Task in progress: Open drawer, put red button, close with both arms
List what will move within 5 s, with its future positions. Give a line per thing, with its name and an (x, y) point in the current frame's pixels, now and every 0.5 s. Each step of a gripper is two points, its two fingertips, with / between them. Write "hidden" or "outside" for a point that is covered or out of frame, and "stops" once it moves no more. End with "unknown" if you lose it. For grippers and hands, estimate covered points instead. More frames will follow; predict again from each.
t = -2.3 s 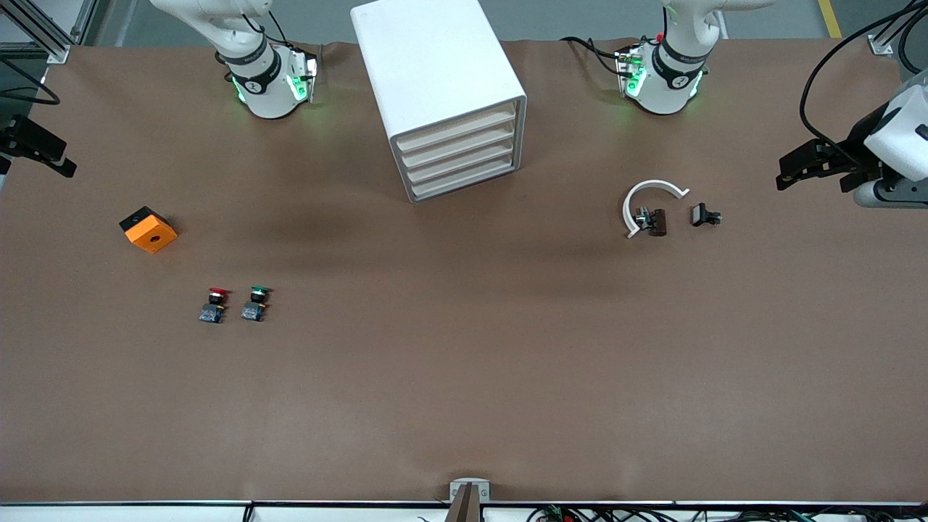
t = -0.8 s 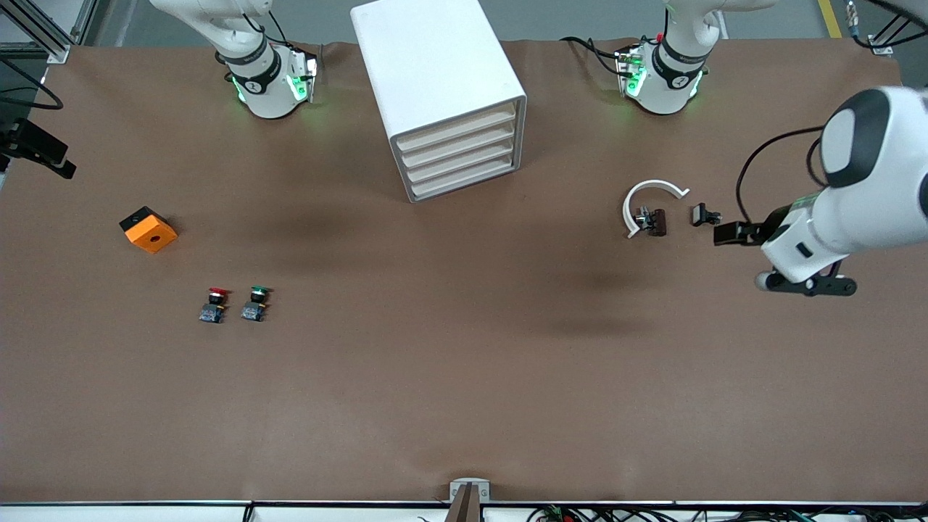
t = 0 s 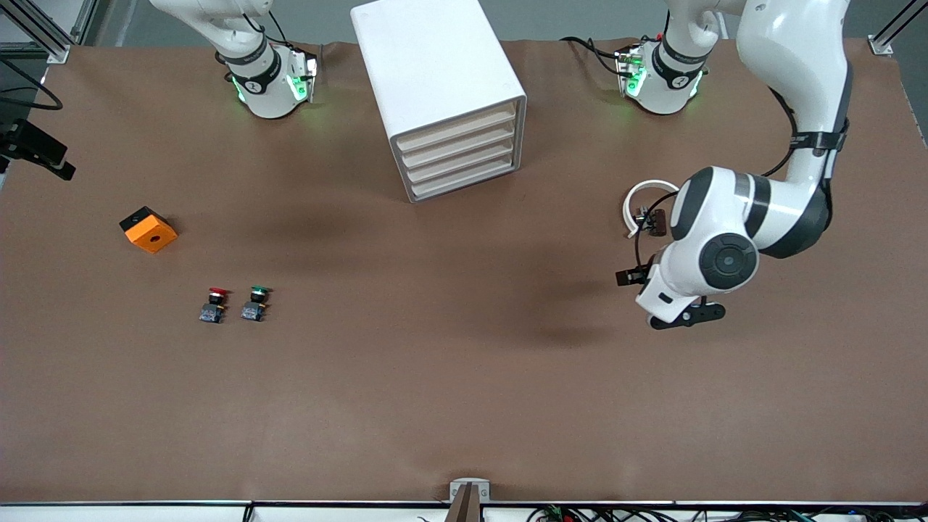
robot's left gripper: (627, 276)/(670, 267) (583, 274)/(618, 251) (547, 265)/(571, 231) (536, 253)/(544, 215) (517, 216)/(521, 183) (493, 188)/(498, 162) (487, 164)/(489, 148) (488, 141)/(490, 128) (490, 131)/(491, 126) (491, 132)/(491, 128) (494, 151)/(494, 145)
robot's right gripper: (8, 168)/(70, 175) (10, 169)/(71, 176) (7, 168)/(69, 175) (7, 169)/(69, 176) (27, 191)/(86, 197) (52, 233)/(108, 232) (91, 285)/(139, 289) (147, 307)/(186, 314) (178, 317)/(214, 326) (187, 311)/(221, 320) (200, 310)/(219, 315)

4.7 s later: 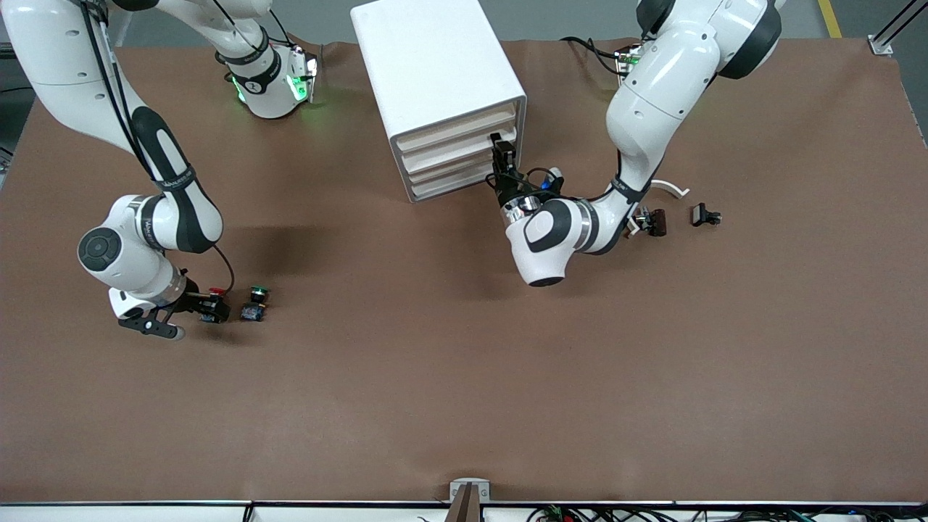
red push button: (213, 306) (214, 305) (220, 292) (287, 248) (367, 202) (428, 178) (458, 185) (457, 200) stops
white drawer: (444, 109) (452, 130) (463, 160) (466, 167) stops
robot's left gripper: (491, 137)/(492, 132) (498, 166)/(499, 161) (511, 201)/(511, 196) (512, 210)/(512, 204) (512, 218)/(514, 202) (512, 239)/(517, 208) (525, 257)/(539, 219) (530, 291)/(551, 257) (534, 320)/(563, 293) (531, 318)/(567, 297) (495, 287)/(533, 271)
robot's right gripper: (191, 309)/(223, 317) (202, 311)/(217, 315) (208, 299)/(224, 305) (274, 253)/(290, 262) (354, 207)/(369, 218) (418, 175)/(432, 187) (444, 186)/(456, 197) (441, 184)/(463, 205) (416, 188)/(450, 215) (287, 229)/(332, 249) (137, 252)/(188, 260)

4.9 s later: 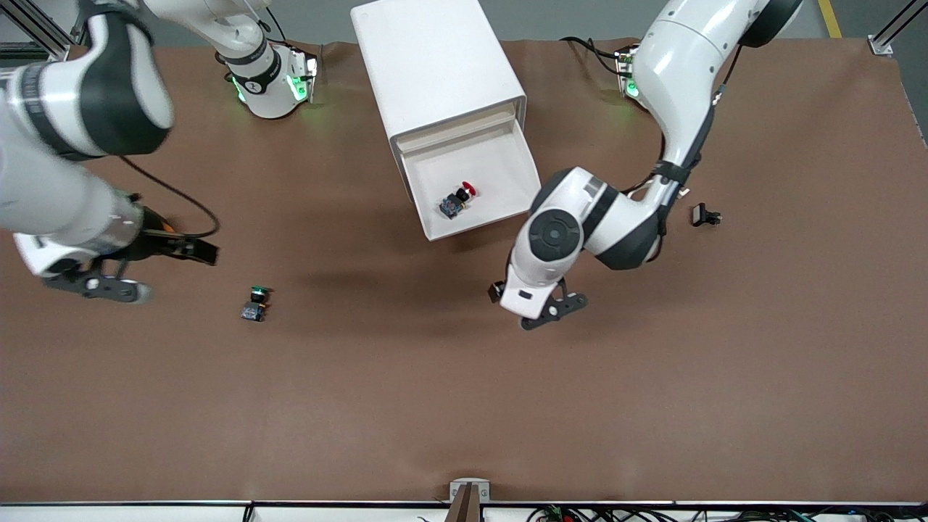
white drawer: (467, 168) (466, 166) (456, 141) (447, 116) (442, 104) stops
robot's left gripper: (504, 295)/(541, 279) (475, 252)/(512, 235) (452, 209)/(489, 193) (441, 185)/(476, 169) (436, 173)/(470, 155) (438, 179)/(471, 160) (434, 179)/(466, 158) (435, 174)/(466, 152) (459, 209)/(489, 185) (517, 276)/(550, 250) (584, 298)/(623, 274)
robot's right gripper: (164, 249)/(214, 259) (73, 253)/(125, 256) (40, 242)/(93, 244) (29, 235)/(89, 234) (39, 220)/(97, 222) (1, 173)/(66, 173) (22, 180)/(83, 180) (28, 172)/(90, 171) (26, 171)/(89, 170) (28, 166)/(89, 167) (29, 162)/(90, 165)

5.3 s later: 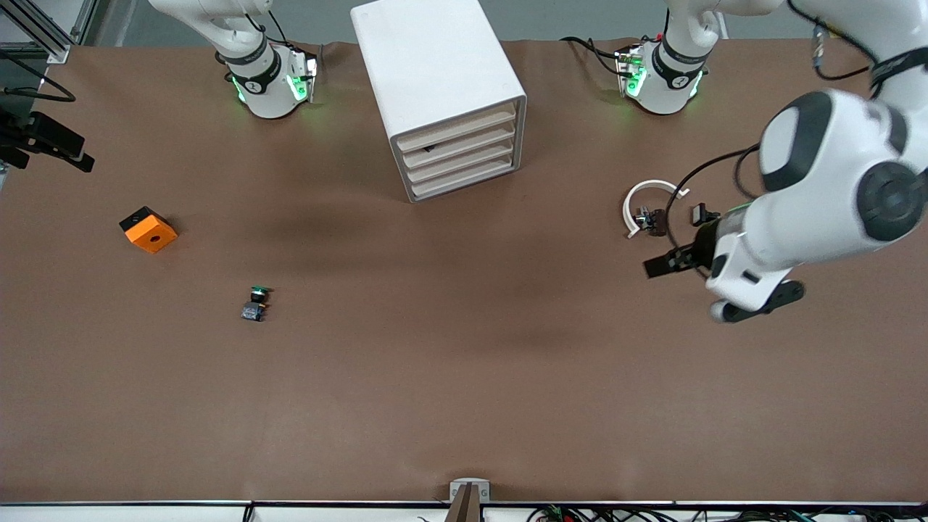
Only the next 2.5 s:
robot's left gripper: (646, 270)/(691, 254) (725, 208)/(777, 208) (777, 185)/(835, 188) (771, 196)/(828, 200) (769, 201)/(827, 205) (780, 201)/(842, 204)

